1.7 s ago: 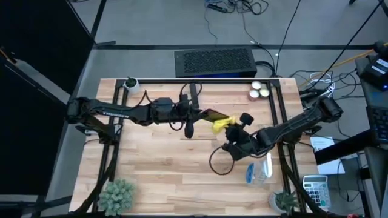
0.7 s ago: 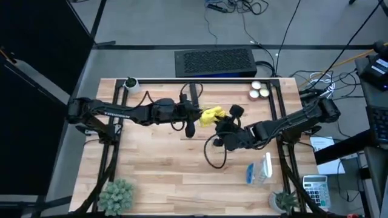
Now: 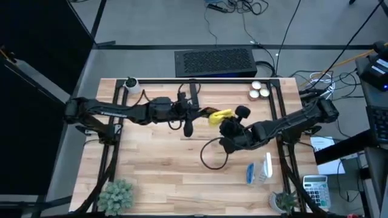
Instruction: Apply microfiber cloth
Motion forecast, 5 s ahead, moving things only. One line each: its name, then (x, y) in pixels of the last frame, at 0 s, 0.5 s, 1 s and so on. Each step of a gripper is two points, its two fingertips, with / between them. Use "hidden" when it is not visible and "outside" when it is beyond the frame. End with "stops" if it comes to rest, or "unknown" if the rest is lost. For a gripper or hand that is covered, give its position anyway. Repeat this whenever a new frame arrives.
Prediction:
pink smartphone: (210, 114) (208, 120) (208, 124) (206, 121) (204, 119) (205, 120) (205, 121) (204, 121) (201, 119) (199, 115) (204, 115)
yellow microfiber cloth: (220, 117) (214, 111) (217, 117) (213, 136) (208, 135) (204, 127) (207, 130) (206, 128) (215, 135) (215, 144) (209, 133)
left gripper: (206, 110)/(205, 113) (206, 115)/(205, 118) (206, 119)/(206, 122) (205, 114)/(204, 118) (204, 112)/(204, 116) (205, 113)/(205, 117) (205, 113)/(205, 117) (203, 112)/(203, 116) (198, 108)/(199, 111) (196, 105)/(197, 109) (201, 107)/(202, 111)
right gripper: (224, 118)/(221, 121) (219, 112)/(217, 115) (222, 118)/(220, 121) (220, 133)/(218, 136) (215, 132)/(214, 135) (210, 124)/(208, 127) (213, 128)/(211, 131) (213, 128)/(211, 131) (221, 134)/(219, 137) (222, 141)/(220, 144) (215, 130)/(213, 133)

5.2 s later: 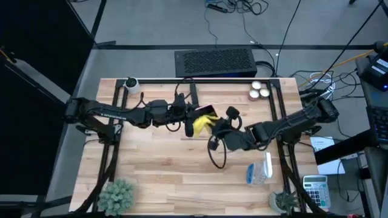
yellow microfiber cloth: (205, 124) (221, 111) (214, 118) (208, 128) (213, 137) (218, 121) (228, 141) (229, 146) stops
left gripper: (205, 109)/(206, 113) (207, 114)/(207, 118) (206, 111)/(207, 115) (206, 110)/(207, 114) (207, 110)/(207, 113) (207, 112)/(208, 116) (208, 119)/(208, 122) (210, 121)/(210, 123) (213, 124)/(213, 126) (213, 129)/(213, 131) (212, 132)/(212, 135)
right gripper: (210, 121)/(209, 125) (226, 110)/(224, 114) (220, 119)/(218, 123) (214, 125)/(212, 130) (220, 136)/(218, 140) (225, 120)/(223, 123) (234, 142)/(233, 145) (228, 134)/(226, 140) (219, 125)/(216, 130) (217, 122)/(214, 127) (217, 119)/(215, 123)

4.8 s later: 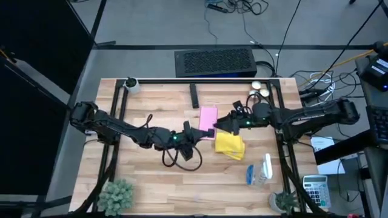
pink smartphone: (208, 123) (215, 118) (222, 114) (225, 116) (224, 122) (218, 126) (213, 126) (210, 127) (210, 134) (213, 147) (217, 159)
clear spray bottle: (259, 171) (259, 171) (259, 171) (259, 171) (259, 171) (259, 171) (259, 171) (259, 171) (259, 171) (259, 171) (250, 173)
left gripper: (213, 132)/(213, 134) (209, 132)/(210, 136) (205, 132)/(206, 138) (205, 128)/(205, 135) (211, 116)/(211, 124) (215, 110)/(215, 120) (215, 114)/(215, 121) (214, 118)/(215, 122) (216, 127)/(215, 130) (220, 140)/(219, 144) (224, 153)/(223, 157)
right gripper: (216, 121)/(213, 125) (218, 116)/(216, 120) (221, 112)/(219, 114) (223, 115)/(221, 117) (221, 121)/(220, 123) (216, 124)/(214, 126) (211, 125)/(209, 127) (234, 123)/(232, 130) (263, 136)/(261, 146) (271, 165)/(269, 176) (258, 168)/(256, 178)

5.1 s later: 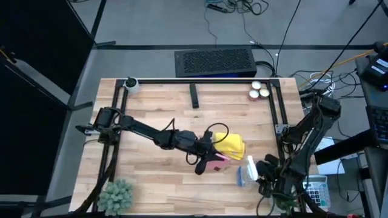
pink smartphone: (218, 162) (218, 161) (213, 156) (205, 147) (204, 145) (204, 144) (205, 143) (213, 140) (224, 140) (233, 145) (232, 145)
clear spray bottle: (247, 173) (235, 171) (229, 170) stops
left gripper: (225, 156)/(224, 160) (225, 155)/(224, 159) (220, 150)/(219, 154) (212, 143)/(211, 146) (210, 140)/(210, 144) (211, 138)/(210, 142) (212, 137)/(212, 141) (219, 133)/(218, 137) (228, 132)/(228, 135) (236, 136)/(236, 140) (236, 136)/(236, 140)
right gripper: (255, 169)/(252, 179) (243, 168)/(241, 178) (238, 169)/(237, 178) (238, 164)/(238, 174) (240, 157)/(241, 176) (238, 155)/(238, 174) (235, 153)/(234, 173) (232, 153)/(231, 174) (231, 153)/(230, 174) (230, 153)/(230, 174) (230, 155)/(231, 171)

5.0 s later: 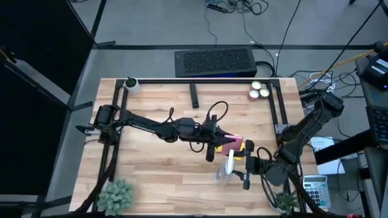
pink smartphone: (232, 145) (231, 144) (226, 142) (222, 142) (214, 139) (202, 132) (200, 132) (196, 131) (191, 129) (186, 126) (188, 125)
clear spray bottle: (226, 169) (229, 172) (235, 170) (240, 167) (240, 165) (237, 164) (235, 164) (228, 163) (217, 159) (208, 156) (206, 156)
left gripper: (236, 136)/(236, 140) (235, 134)/(235, 138) (231, 135)/(230, 139) (228, 136)/(227, 140) (221, 133)/(220, 137) (208, 126)/(208, 130) (207, 126)/(206, 130) (203, 125)/(202, 128) (197, 121)/(196, 125) (192, 118)/(191, 122) (195, 118)/(194, 122)
right gripper: (230, 154)/(230, 170) (231, 156)/(233, 176) (239, 157)/(239, 176) (249, 152)/(247, 168) (251, 140)/(247, 150) (241, 132)/(235, 140) (243, 135)/(240, 144) (237, 140)/(234, 150) (226, 147)/(223, 159) (221, 152)/(218, 163) (235, 141)/(233, 148)

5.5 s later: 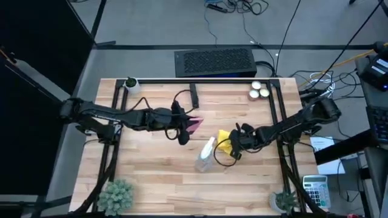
pink smartphone: (192, 126) (204, 107) (218, 101) (219, 100) (220, 99) (220, 98) (220, 98) (220, 99) (221, 102) (222, 107) (221, 108)
yellow microfiber cloth: (229, 142) (235, 111) (224, 111) (223, 108) (222, 106) (220, 110) (219, 114) (221, 108) (228, 100) (233, 95) (231, 96)
left gripper: (199, 119)/(198, 122) (206, 96)/(207, 99) (218, 90)/(219, 94) (220, 90)/(221, 93) (221, 89)/(222, 92) (221, 88)/(222, 91) (221, 87)/(222, 90) (221, 88)/(222, 92) (221, 91)/(222, 95) (221, 96)/(222, 101) (221, 98)/(221, 102)
right gripper: (231, 139)/(230, 142) (241, 114)/(239, 117) (234, 111)/(232, 116) (232, 106)/(230, 111) (231, 103)/(228, 107) (229, 108)/(226, 112) (227, 112)/(225, 117) (228, 104)/(226, 108) (235, 98)/(233, 102) (242, 98)/(240, 102) (239, 97)/(237, 102)

